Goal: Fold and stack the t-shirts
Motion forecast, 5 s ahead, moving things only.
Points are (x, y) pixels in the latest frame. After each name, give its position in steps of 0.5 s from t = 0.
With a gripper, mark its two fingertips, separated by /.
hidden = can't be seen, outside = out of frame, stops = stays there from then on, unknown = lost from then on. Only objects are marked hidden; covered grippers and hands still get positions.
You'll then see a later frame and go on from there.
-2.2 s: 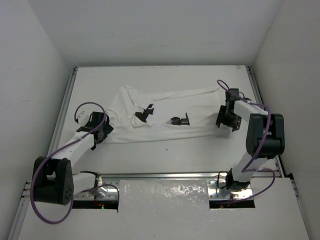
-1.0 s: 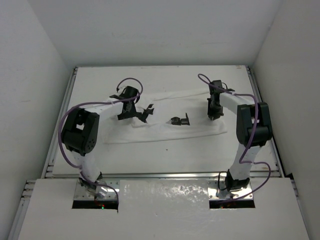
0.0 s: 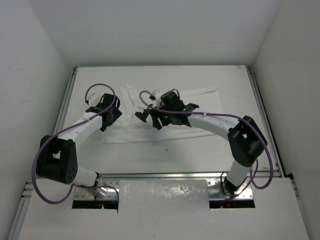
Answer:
robot's left gripper: (107, 125)/(116, 116) (94, 126)/(99, 117) (94, 126)/(101, 118) (106, 135)/(113, 127) (113, 137)/(115, 135) (107, 138)/(109, 137) (106, 138)/(108, 137) (104, 137)/(108, 133) (112, 116)/(116, 113) (119, 121)/(124, 118) (122, 120)/(123, 119)
robot's right gripper: (154, 125)/(162, 119) (134, 130)/(138, 123) (136, 123)/(136, 122) (137, 123)/(140, 118) (136, 120)/(138, 117) (134, 124)/(137, 120) (136, 119)/(136, 119) (143, 106)/(148, 102) (151, 121)/(156, 117) (162, 129)/(167, 126) (162, 129)/(167, 126)

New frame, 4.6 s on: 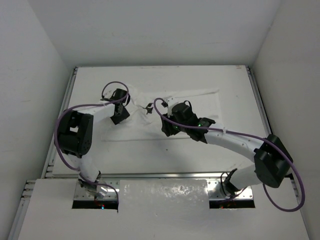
robot's left gripper: (120, 122)/(124, 118) (122, 119)/(122, 119) (120, 112)/(120, 112) (115, 109)/(120, 105) (117, 120)/(121, 117) (113, 124)/(117, 120) (109, 125)/(112, 122) (109, 125)/(112, 122) (107, 125)/(116, 117) (122, 86)/(132, 79) (134, 95)/(142, 92)
robot's right gripper: (162, 129)/(167, 126) (162, 129)/(167, 126) (162, 133)/(167, 131) (162, 136)/(167, 133) (166, 136)/(173, 133) (174, 130)/(185, 129) (190, 121)/(200, 122) (201, 114)/(211, 117) (203, 102)/(213, 106) (201, 98)/(211, 101) (197, 107)/(207, 110)

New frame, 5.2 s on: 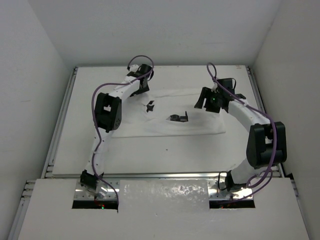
robot's left gripper: (133, 94)/(142, 91) (136, 88)/(144, 84) (140, 89)/(140, 89) (140, 86)/(140, 86) (137, 93)/(137, 93) (121, 82)/(121, 82) (124, 87)/(124, 87) (123, 86)/(123, 86) (122, 87)/(122, 87) (115, 89)/(115, 89) (116, 92)/(116, 92)
robot's right gripper: (195, 106)/(205, 109) (192, 108)/(201, 111) (191, 109)/(200, 111) (190, 111)/(199, 113) (191, 108)/(200, 110) (206, 84)/(216, 87) (218, 84)/(225, 86) (217, 88)/(221, 89) (219, 89)/(219, 89) (217, 98)/(217, 98) (216, 101)/(216, 101)

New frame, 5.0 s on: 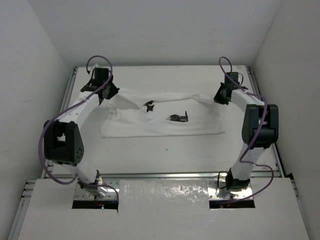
white t-shirt with black print: (163, 113) (163, 116) (163, 117) (163, 117) (163, 118) (163, 118) (163, 119) stops
robot's left gripper: (116, 91)/(116, 91) (112, 98)/(112, 98) (111, 112)/(111, 112) (112, 124)/(112, 124) (112, 126)/(112, 126) (111, 130)/(111, 130) (111, 130)/(111, 130) (111, 129)/(111, 129) (111, 126)/(111, 126) (112, 130)/(112, 130) (115, 132)/(115, 132)
robot's right gripper: (216, 101)/(216, 101) (221, 110)/(221, 110) (224, 110)/(224, 110) (224, 113)/(224, 113) (197, 107)/(213, 111) (152, 123)/(164, 118) (138, 130)/(147, 123) (134, 130)/(139, 126) (139, 126)/(139, 126) (144, 129)/(144, 129) (146, 131)/(146, 131)

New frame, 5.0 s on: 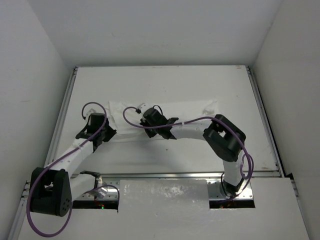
white t-shirt with black print: (162, 121) (162, 121) (162, 122) (161, 122) (161, 122) (160, 122) (156, 120) (158, 114) (161, 112) stops
robot's left gripper: (115, 132)/(115, 132) (112, 123)/(112, 123) (114, 129)/(114, 129) (111, 139)/(116, 134) (108, 113)/(113, 107) (109, 108)/(110, 108) (99, 110)/(99, 110) (103, 103)/(103, 103) (109, 96)/(109, 96) (109, 98)/(115, 94) (116, 102)/(125, 95)
robot's right gripper: (146, 131)/(146, 131) (145, 129)/(145, 129) (146, 129)/(146, 129) (145, 139)/(153, 133) (160, 119)/(169, 116) (163, 130)/(172, 126) (168, 118)/(179, 116) (180, 110)/(191, 112) (198, 104)/(207, 108) (212, 102)/(222, 106) (210, 105)/(210, 105)

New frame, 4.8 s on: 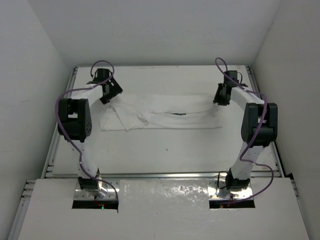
white t-shirt with black print: (161, 112) (161, 112) (166, 110) (164, 115) (165, 124) (170, 128) (170, 127) (173, 128) stops
robot's left gripper: (111, 100)/(120, 93) (125, 114)/(132, 107) (127, 117)/(133, 110) (130, 91)/(138, 86) (144, 91)/(153, 88) (145, 90)/(155, 88) (136, 86)/(143, 84) (145, 86)/(153, 84) (150, 82)/(160, 79) (146, 90)/(156, 86) (155, 84)/(156, 83)
robot's right gripper: (214, 102)/(217, 103) (208, 108)/(208, 108) (220, 113)/(220, 113) (199, 131)/(199, 131) (173, 162)/(173, 162) (165, 139)/(168, 140) (168, 112)/(170, 112) (179, 104)/(180, 104) (178, 109)/(180, 110) (181, 93)/(185, 95) (181, 89)/(184, 90)

